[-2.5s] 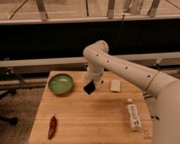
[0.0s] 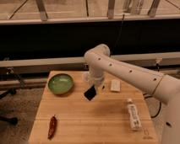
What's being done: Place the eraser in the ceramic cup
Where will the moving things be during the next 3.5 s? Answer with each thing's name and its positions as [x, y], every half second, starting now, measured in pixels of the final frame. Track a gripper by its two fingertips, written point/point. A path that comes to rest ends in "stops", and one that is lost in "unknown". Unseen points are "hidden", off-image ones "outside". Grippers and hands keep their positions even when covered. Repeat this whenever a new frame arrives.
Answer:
black eraser: [90, 93] [90, 91] [90, 85] [89, 80] [88, 78] stops
robot's right gripper: [94, 91]/[93, 90] [94, 89]/[93, 88] [94, 84]/[93, 84] [93, 79]/[92, 79] [93, 77]/[90, 75] [95, 78]/[86, 69] [95, 79]/[84, 67] [94, 79]/[84, 66]

